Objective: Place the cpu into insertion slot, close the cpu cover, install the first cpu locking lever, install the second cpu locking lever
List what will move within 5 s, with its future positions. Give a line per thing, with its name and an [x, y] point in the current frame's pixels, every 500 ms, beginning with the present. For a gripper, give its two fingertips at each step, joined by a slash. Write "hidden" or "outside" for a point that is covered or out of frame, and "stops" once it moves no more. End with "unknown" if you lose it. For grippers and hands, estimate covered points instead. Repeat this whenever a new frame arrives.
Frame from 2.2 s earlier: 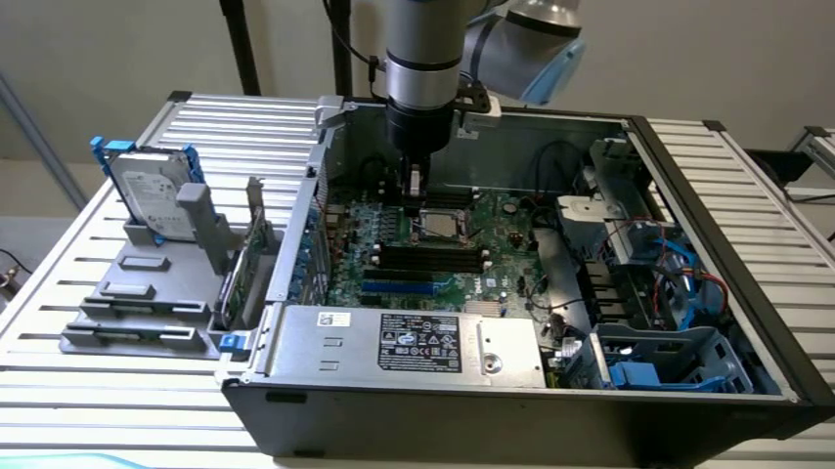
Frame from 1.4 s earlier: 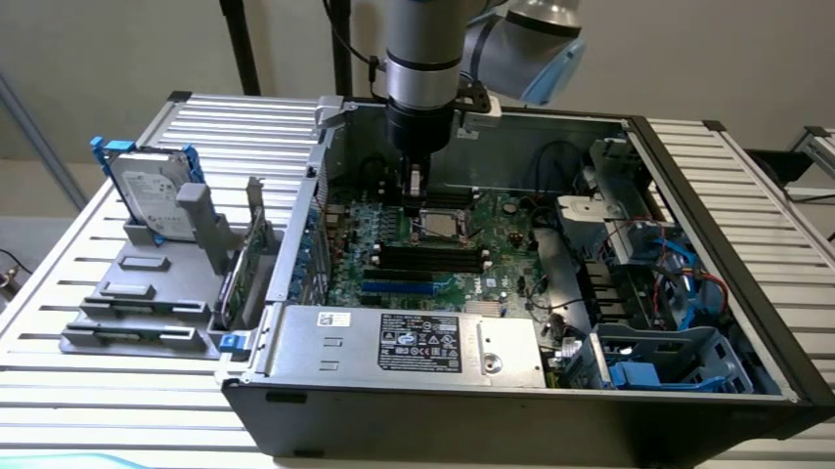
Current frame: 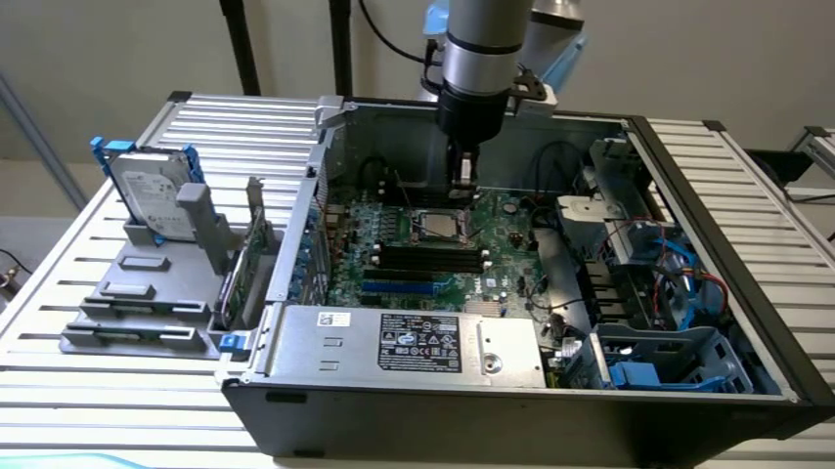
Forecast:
gripper: [453, 207]/[453, 207] [470, 203]/[470, 202] [488, 199]/[488, 199] [501, 198]/[501, 198] [506, 196]/[506, 196] [518, 197]/[518, 197] [519, 203]/[519, 202] [517, 208]/[517, 208] [510, 212]/[510, 212] [500, 212]/[500, 212] [492, 211]/[492, 211]

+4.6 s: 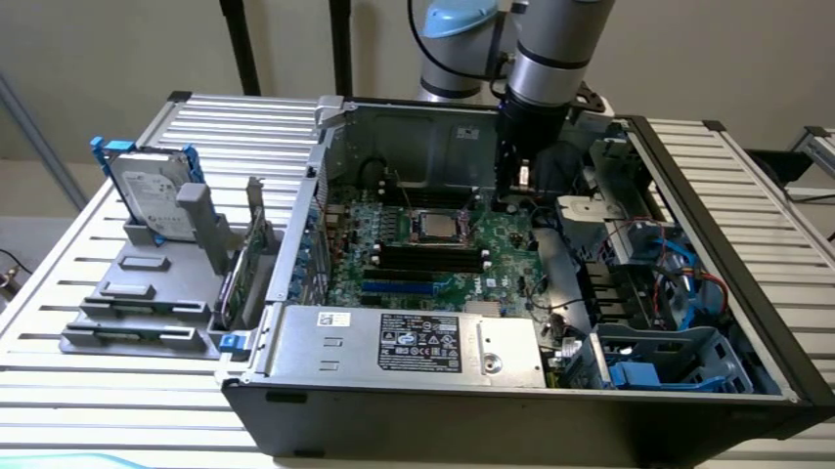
metal CPU locking lever: [476, 224] [469, 220] [462, 216] [455, 220] [451, 222] [447, 224] [447, 225] [446, 225] [445, 226] [443, 229] [440, 232]
gripper: [498, 212]/[498, 212] [490, 211]/[490, 211] [479, 210]/[479, 210] [467, 210]/[467, 210] [455, 210]/[455, 210] [447, 210]/[447, 210] [444, 211]/[444, 210] [443, 211]/[443, 211] [441, 211]/[441, 211] [430, 212]/[430, 212] [421, 215]/[421, 215]

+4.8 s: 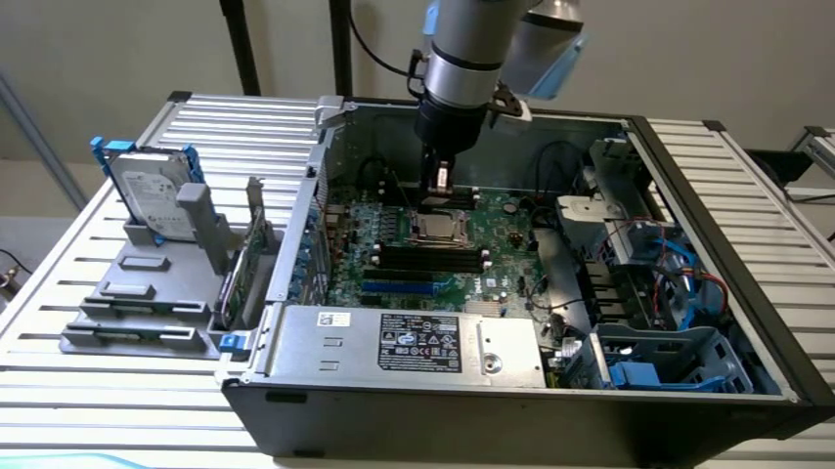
gripper: [423, 213]/[423, 213] [419, 218]/[419, 217] [416, 222]/[416, 222] [413, 226]/[413, 226] [412, 229]/[412, 229] [412, 231]/[412, 230] [412, 227]/[412, 227] [404, 226]/[404, 225] [393, 227]/[393, 227] stops

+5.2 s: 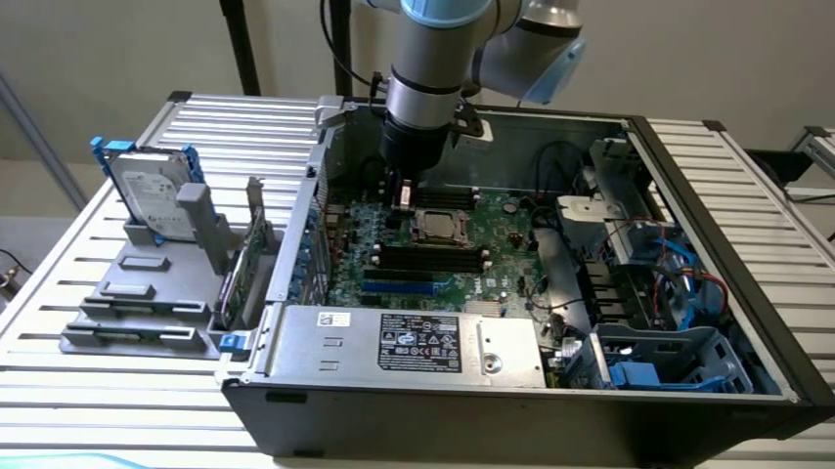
gripper: [392, 227]/[392, 227] [392, 227]/[392, 227] [388, 225]/[388, 225] [386, 221]/[386, 220] [385, 217]/[385, 216] [383, 212]/[383, 212] [383, 209]/[383, 209] [384, 208]/[384, 208] [385, 207]/[385, 207] [385, 204]/[386, 203] [386, 199]/[386, 199]

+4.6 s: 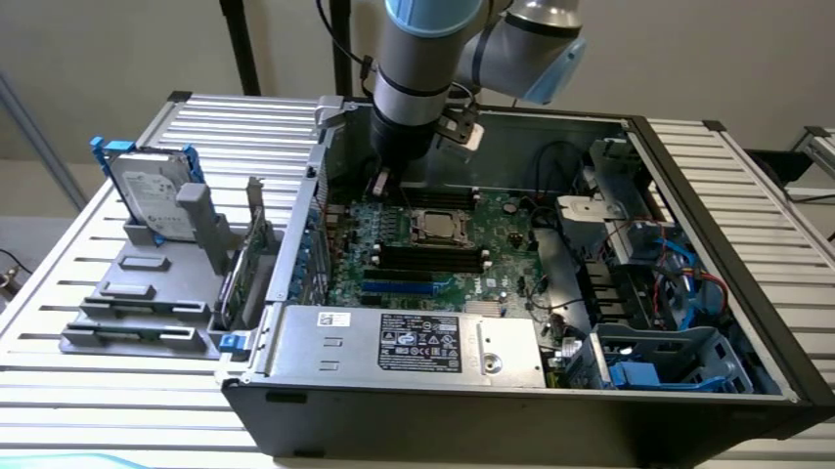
metal CPU locking lever: [403, 191] [403, 191] [403, 191] [403, 191] [403, 191] [403, 191] [403, 191] [407, 191] [409, 190] [416, 191] [425, 194]
gripper: [386, 203]/[386, 202] [386, 198]/[386, 198] [386, 194]/[386, 194] [384, 191]/[384, 191] [382, 187]/[382, 187] [381, 181]/[382, 181] [384, 180]/[384, 179] [391, 180]/[391, 180] [396, 179]/[397, 179] [408, 178]/[409, 178] [423, 179]/[423, 179]

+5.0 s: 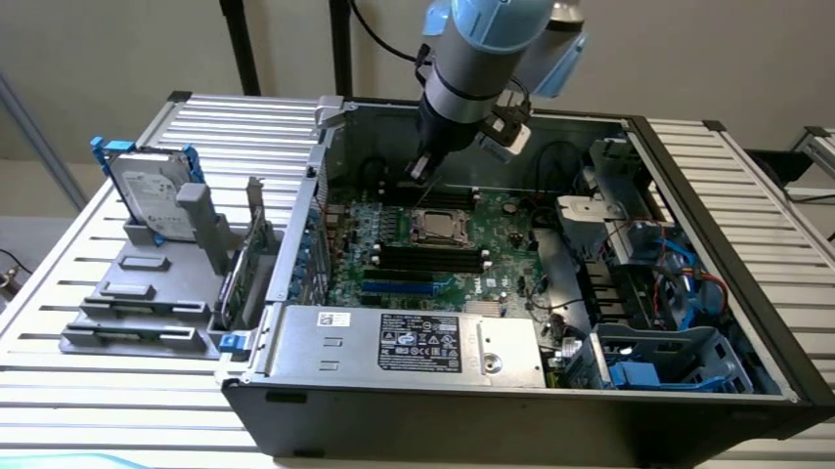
gripper: [423, 179]/[423, 179] [424, 181]/[424, 180] [424, 184]/[424, 184] [422, 189]/[422, 188] [418, 193]/[419, 193] stops

